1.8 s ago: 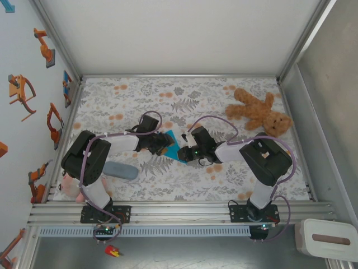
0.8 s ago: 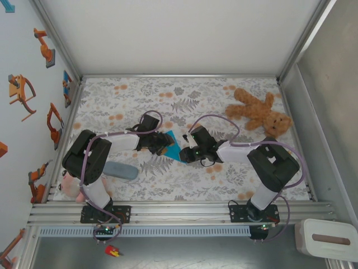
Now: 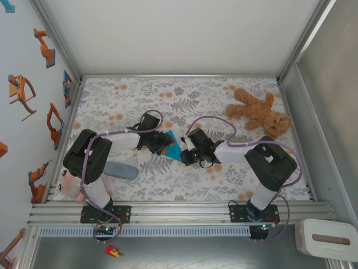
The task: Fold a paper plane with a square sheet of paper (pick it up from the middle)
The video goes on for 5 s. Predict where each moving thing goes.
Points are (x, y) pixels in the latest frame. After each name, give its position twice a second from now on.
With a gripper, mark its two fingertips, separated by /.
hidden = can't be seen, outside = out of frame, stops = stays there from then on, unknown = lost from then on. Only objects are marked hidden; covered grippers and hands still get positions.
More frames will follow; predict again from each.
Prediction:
robot's left gripper: (167, 150)/(173, 145) (167, 150)/(173, 145) (167, 150)/(174, 145) (167, 150)/(174, 145) (166, 150)/(173, 145) (166, 146)/(172, 142) (174, 143)/(176, 141) (175, 144)/(176, 143) stops

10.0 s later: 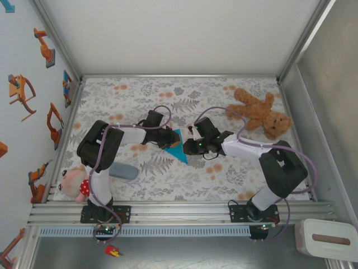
robot's left gripper: (179, 144)/(181, 142) (179, 144)/(181, 142) (179, 143)/(181, 142) (179, 144)/(180, 143) (179, 144)/(180, 143) (179, 143)/(181, 142) (179, 137)/(180, 136) (180, 142)/(181, 141) (179, 143)/(181, 143) (169, 133)/(170, 132) (155, 124)/(156, 123)
robot's right gripper: (183, 150)/(186, 150) (179, 154)/(180, 154) (180, 156)/(181, 156) (184, 160)/(185, 160) (191, 164)/(191, 164) (181, 152)/(181, 152) (182, 154)/(182, 154) (183, 154)/(183, 154) (183, 154)/(183, 154) (185, 152)/(185, 152) (185, 152)/(185, 152)

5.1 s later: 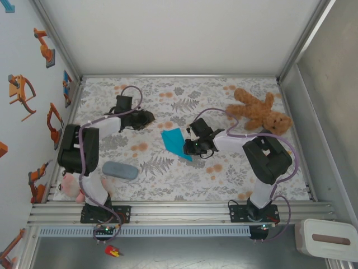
blue paper sheet: (175, 142) (176, 142) (176, 142) (171, 128) (168, 117) (169, 114) (169, 114) (168, 114) (156, 116) (147, 127) (161, 131)
robot's left gripper: (152, 122)/(155, 120) (136, 130)/(146, 123) (131, 134)/(144, 125) (145, 131)/(155, 125) (167, 125)/(173, 122) (171, 121)/(174, 120) (172, 121)/(173, 120) (169, 122)/(170, 122) (158, 123)/(160, 123) (152, 133)/(153, 134) (157, 139)/(161, 141)
robot's right gripper: (184, 151)/(186, 151) (181, 138)/(187, 137) (178, 141)/(180, 140) (178, 123)/(178, 123) (174, 115)/(174, 115) (173, 112)/(173, 112) (173, 112)/(174, 112) (186, 110)/(190, 112) (207, 110)/(212, 112) (216, 115)/(222, 117) (219, 116)/(224, 118)

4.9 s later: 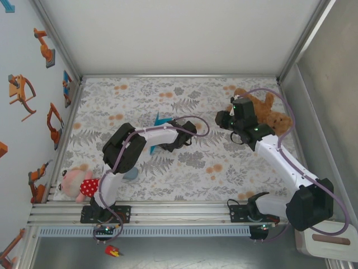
blue paper sheet: (161, 131) (164, 134) (164, 135) (168, 142) (168, 141) (170, 140) (172, 140) (173, 140) (173, 140) (173, 140) (175, 136)
robot's left gripper: (157, 139)/(160, 141) (161, 140)/(166, 144) (173, 140)/(183, 144) (167, 141)/(178, 141) (159, 140)/(169, 139) (160, 139)/(168, 137) (163, 141)/(167, 139) (164, 142)/(168, 140) (165, 142)/(168, 140) (163, 143)/(167, 141) (163, 143)/(171, 143)
robot's right gripper: (218, 116)/(224, 118) (219, 117)/(224, 118) (220, 116)/(226, 118) (219, 117)/(225, 119) (216, 118)/(222, 121) (213, 120)/(218, 122) (194, 137)/(197, 140) (180, 146)/(183, 149) (176, 143)/(178, 146) (177, 144)/(177, 144) (179, 140)/(179, 140)

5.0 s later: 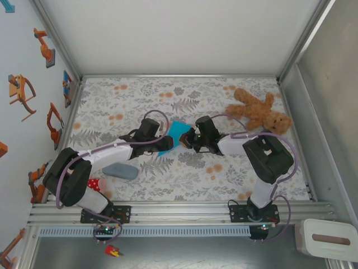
blue paper sheet: (175, 136) (176, 137) (178, 137) (178, 137) (178, 137) (180, 140) (182, 142) (183, 144) (185, 144) stops
robot's left gripper: (163, 143)/(171, 143) (166, 140)/(175, 145) (172, 141)/(180, 148) (173, 140)/(180, 147) (174, 142)/(179, 148) (175, 145)/(177, 148) (177, 149)/(179, 151) (179, 151)/(181, 152) (183, 151)/(185, 152) stops
robot's right gripper: (179, 140)/(179, 140) (182, 143)/(182, 143) (182, 141)/(182, 141) (181, 140)/(181, 140) (181, 140)/(181, 140) (182, 137)/(186, 142) (195, 132)/(200, 137) (199, 133)/(205, 138) (198, 138)/(205, 142) (194, 142)/(203, 145) (190, 140)/(201, 143)

